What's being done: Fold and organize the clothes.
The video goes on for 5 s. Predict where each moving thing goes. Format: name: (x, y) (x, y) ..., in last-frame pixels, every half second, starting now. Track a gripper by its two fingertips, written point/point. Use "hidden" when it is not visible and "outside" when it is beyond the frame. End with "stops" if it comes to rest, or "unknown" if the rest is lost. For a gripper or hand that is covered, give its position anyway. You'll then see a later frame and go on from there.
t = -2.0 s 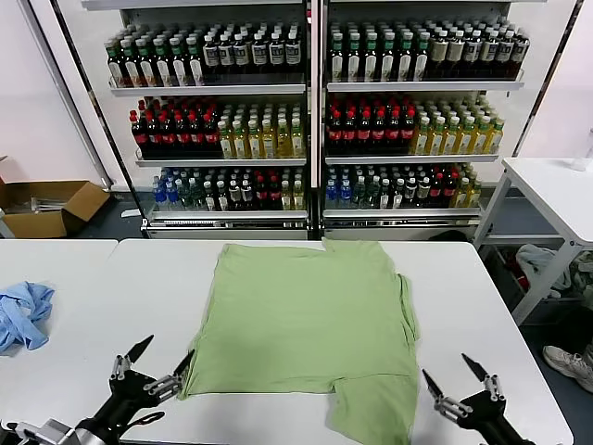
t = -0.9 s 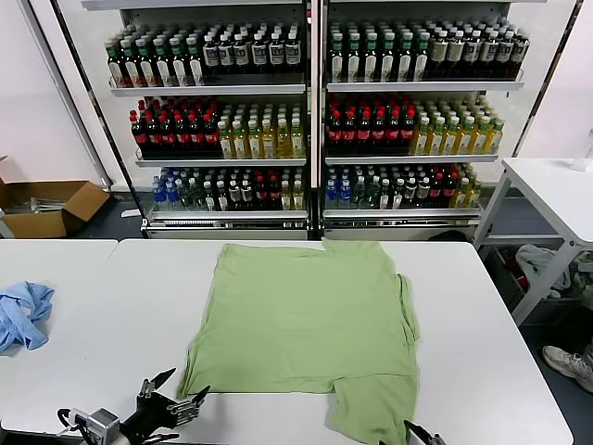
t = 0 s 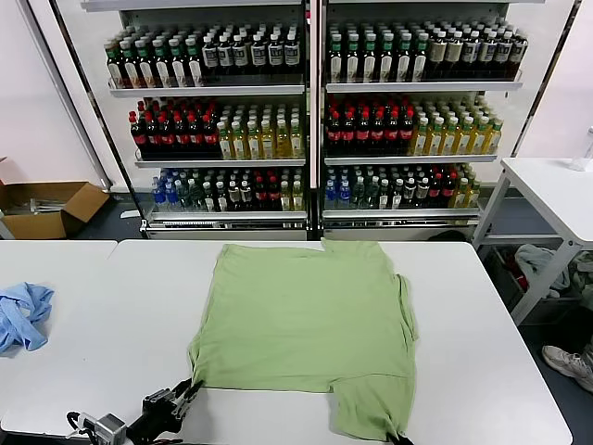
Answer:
light green polo shirt: (310, 325) (309, 324) (308, 324) (308, 310) (308, 300) (308, 299) (308, 299) (308, 299) (307, 300) (305, 309) (298, 332)
robot's left gripper: (191, 384)/(199, 387) (193, 381)/(195, 382) (194, 367)/(197, 368) (197, 338)/(199, 339) (203, 316)/(205, 317) (183, 309)/(201, 315) (180, 321)/(210, 333) (190, 323)/(212, 332) (205, 329)/(210, 331) (201, 339)/(203, 340) (176, 376)/(178, 377)
robot's right gripper: (395, 426)/(392, 427) (392, 409)/(390, 411) (396, 386)/(394, 387) (401, 319)/(399, 320) (394, 294)/(391, 295) (407, 292)/(386, 298) (426, 330)/(395, 340) (410, 343)/(396, 348) (404, 346)/(402, 347) (406, 352)/(403, 353) (412, 386)/(410, 387)

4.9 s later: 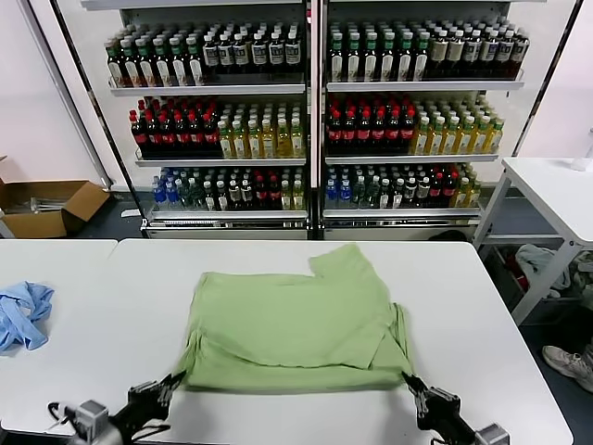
light green polo shirt: (298, 329) (294, 342) (293, 347) (293, 347) (293, 347) (293, 347) (293, 347) (293, 347) (293, 347) (293, 347) (291, 352)
robot's left gripper: (183, 369)/(184, 369) (161, 381)/(170, 384) (147, 359)/(177, 370) (156, 332)/(187, 345) (161, 307)/(189, 317) (173, 286)/(199, 294) (184, 277)/(209, 284) (200, 284)/(218, 290) (210, 287)/(213, 288) (207, 276)/(209, 277) (197, 285)/(199, 286)
robot's right gripper: (411, 379)/(409, 380) (413, 392)/(401, 397) (432, 347)/(398, 359) (406, 290)/(376, 300) (386, 264)/(360, 272) (373, 255)/(348, 262) (370, 260)/(346, 266) (362, 265)/(347, 269) (356, 264)/(354, 264) (359, 259)/(357, 260) (370, 270)/(368, 270)

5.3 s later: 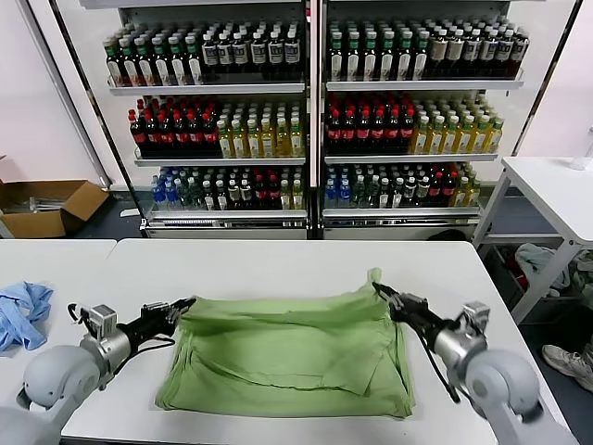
light green polo shirt: (290, 355) (290, 368) (290, 370) (290, 370) (290, 370) (290, 370) (259, 363) (189, 350) (167, 347) (185, 351) (203, 356)
robot's left gripper: (193, 298)/(195, 299) (187, 336)/(190, 337) (162, 326)/(181, 336) (153, 338)/(189, 341) (167, 367)/(197, 364) (182, 370)/(192, 368) (164, 347)/(166, 347) (79, 312)/(81, 312) (77, 282)/(79, 282) (166, 306)/(168, 307) (231, 338)/(233, 339)
robot's right gripper: (380, 289)/(378, 289) (395, 340)/(393, 340) (429, 325)/(410, 328) (485, 319)/(448, 319) (496, 320)/(459, 318) (497, 320)/(461, 317) (493, 317)/(457, 314) (488, 314)/(454, 310) (490, 315)/(456, 311) (489, 316)/(455, 312) (484, 319)/(450, 315)

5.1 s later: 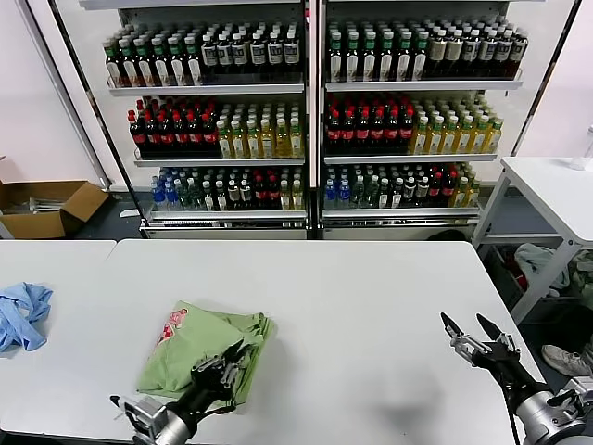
light green polo shirt: (207, 357) (207, 357) (207, 357) (207, 357) (207, 357) (153, 351) (99, 344) (87, 341) (136, 342) (186, 343) (218, 346)
robot's left gripper: (239, 342)/(242, 343) (220, 321)/(243, 328) (164, 309)/(200, 312) (154, 334)/(188, 335) (165, 340)/(192, 341) (175, 346)/(183, 345) (128, 338)/(131, 337) outside/(2, 290) (106, 309)/(109, 308) (237, 329)/(239, 328) (248, 313)/(265, 311)
robot's right gripper: (482, 319)/(448, 316) (474, 320)/(439, 319) (466, 323)/(431, 322) (466, 325)/(431, 324) (468, 324)/(433, 324) (464, 323)/(429, 323) (459, 320)/(425, 320) (452, 317)/(419, 318) (464, 317)/(429, 318) (449, 319)/(413, 322) (408, 329)/(374, 335)

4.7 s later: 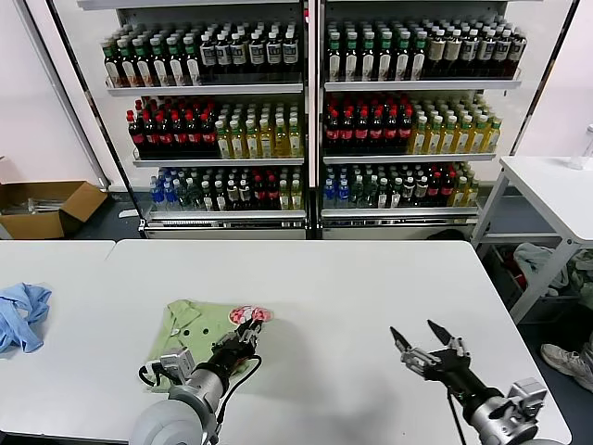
light green polo shirt: (206, 344) (226, 347) (230, 348) (230, 348) (231, 348) (248, 349) (258, 350) (260, 349) (267, 347) (273, 346) (280, 345)
robot's left gripper: (250, 323)/(256, 322) (240, 304)/(265, 302) (201, 297)/(235, 296) (168, 293)/(205, 291) (153, 290)/(191, 286) (147, 289)/(186, 284) (153, 290)/(192, 286) (154, 290)/(192, 286) (147, 292)/(186, 288) stops
robot's right gripper: (435, 324)/(399, 328) (388, 334)/(354, 342) (341, 344)/(310, 355) (298, 339)/(277, 352) (291, 344)/(288, 346) (310, 350)/(309, 352) (340, 349)/(338, 350) (335, 333)/(322, 343) (289, 318)/(262, 340) (291, 324)/(266, 349) (317, 319)/(292, 343)

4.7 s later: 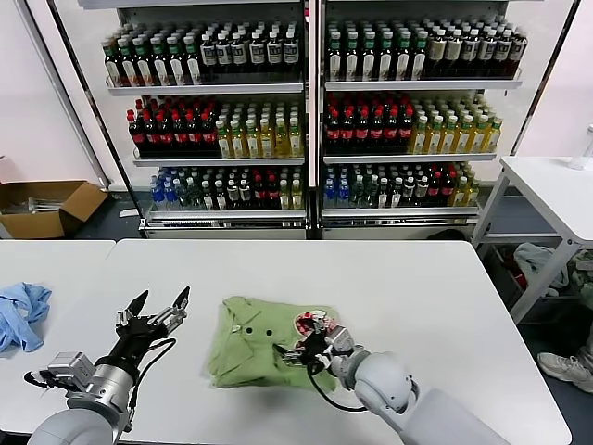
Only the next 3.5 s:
robot's left gripper: (146, 293)/(185, 289) (149, 293)/(188, 289) (147, 293)/(186, 289) (143, 292)/(182, 288) (145, 297)/(184, 296) (134, 305)/(173, 305) (120, 304)/(161, 306) (108, 304)/(150, 305)
robot's right gripper: (302, 323)/(277, 348) (310, 313)/(283, 336) (291, 332)/(265, 357) (314, 282)/(283, 303) (418, 280)/(383, 289) (458, 324)/(420, 327) (471, 338)/(431, 341) (476, 342)/(436, 344)

